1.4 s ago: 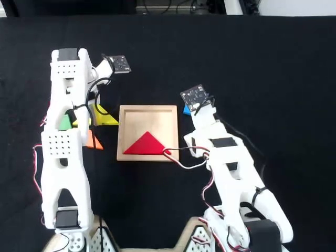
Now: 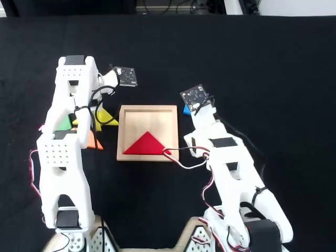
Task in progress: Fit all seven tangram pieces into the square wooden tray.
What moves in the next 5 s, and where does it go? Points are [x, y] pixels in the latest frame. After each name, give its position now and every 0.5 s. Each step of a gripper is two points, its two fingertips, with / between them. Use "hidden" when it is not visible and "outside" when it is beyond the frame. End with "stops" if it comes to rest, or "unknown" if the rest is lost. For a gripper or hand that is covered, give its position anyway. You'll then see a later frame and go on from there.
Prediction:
large yellow triangle: [96, 117] [96, 114] [99, 114] [99, 113] [103, 106] [107, 98] [111, 91] [110, 90] hidden hidden hidden
left gripper: [99, 131]/[94, 107] [100, 129]/[95, 106] [100, 129]/[96, 106] [100, 126]/[96, 105] [102, 119]/[98, 98] [104, 112]/[100, 92] [105, 106]/[102, 86] [105, 104]/[101, 84] [106, 105]/[102, 86] [110, 108]/[105, 91] [113, 112]/[108, 95]
right gripper: [206, 117]/[197, 120] [206, 117]/[197, 120] [206, 117]/[197, 120] [206, 117]/[197, 120] [206, 117]/[197, 120] [206, 117]/[197, 120] [206, 117]/[197, 120] [206, 117]/[197, 120] [214, 116]/[205, 118] [227, 115]/[218, 116] [239, 113]/[231, 114]

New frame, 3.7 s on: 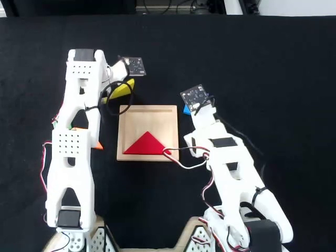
large yellow triangle: [110, 89] hidden hidden hidden hidden [144, 132] [143, 129] [147, 122] stops
left gripper: [104, 103]/[101, 83] [108, 106]/[104, 88] [111, 110]/[106, 92] [114, 113]/[109, 97] [126, 133]/[121, 116] [135, 144]/[130, 126] [134, 141]/[129, 123] [138, 141]/[121, 112] [156, 122]/[131, 100] [169, 125]/[143, 102] [170, 131]/[147, 108]
right gripper: [206, 117]/[197, 120] [219, 115]/[210, 117] [232, 114]/[223, 115] [245, 113]/[236, 113] [243, 112]/[234, 112] [242, 111]/[234, 111] [242, 111]/[234, 111] [242, 111]/[234, 111] [245, 111]/[237, 111] stops

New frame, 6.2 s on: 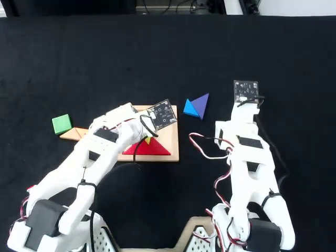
large yellow triangle: [141, 124] [142, 123] [144, 122] [139, 124] [127, 129] [126, 129] [125, 129] stops
square wooden tray: [148, 133] [148, 133] [148, 133] [146, 133] [140, 131] stops
large red triangle: [148, 146] [148, 146] [147, 146] [144, 146] [138, 144] stops
left gripper: [155, 130]/[136, 111] [158, 131]/[141, 109] [164, 133]/[155, 113] [155, 134]/[144, 117] [140, 134]/[128, 117] [141, 129]/[127, 110] [140, 124]/[125, 106] [134, 120]/[121, 104] [132, 120]/[120, 106] [130, 123]/[119, 109] [127, 126]/[117, 113]

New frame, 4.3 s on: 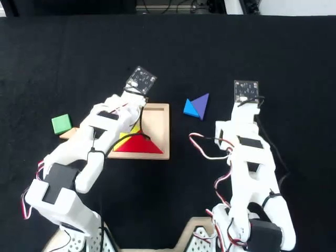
large yellow triangle: [124, 130] [124, 130] [122, 131] [121, 137] [121, 137] hidden hidden hidden hidden hidden hidden
square wooden tray: [140, 131] [140, 131] [138, 132] [136, 135] [136, 135] [136, 135] [136, 136] [135, 138] stops
large red triangle: [139, 144] [139, 144] [138, 145] [138, 148] [138, 148] [137, 148] [136, 149] [134, 151] stops
left gripper: [131, 122]/[120, 108] [129, 124]/[119, 111] [124, 129]/[116, 115] [128, 128]/[120, 114] [135, 121]/[125, 107] [138, 129]/[128, 116] [141, 133]/[130, 119] [143, 129]/[132, 114] [133, 129]/[123, 117] [134, 131]/[125, 119] [108, 138]/[90, 117]

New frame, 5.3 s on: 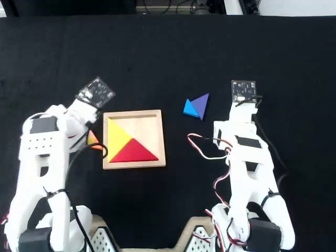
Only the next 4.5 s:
orange parallelogram: [89, 138] [89, 138] [89, 138] [89, 138] [89, 138] [89, 138] [81, 140] [77, 142] stops
left gripper: [92, 142]/[69, 117] [90, 153]/[68, 120] [98, 158]/[74, 121] [96, 157]/[68, 128] [95, 155]/[67, 130] [95, 153]/[65, 131] [94, 148]/[67, 133] [92, 145]/[66, 133] [90, 153]/[69, 139] [89, 160]/[74, 144]

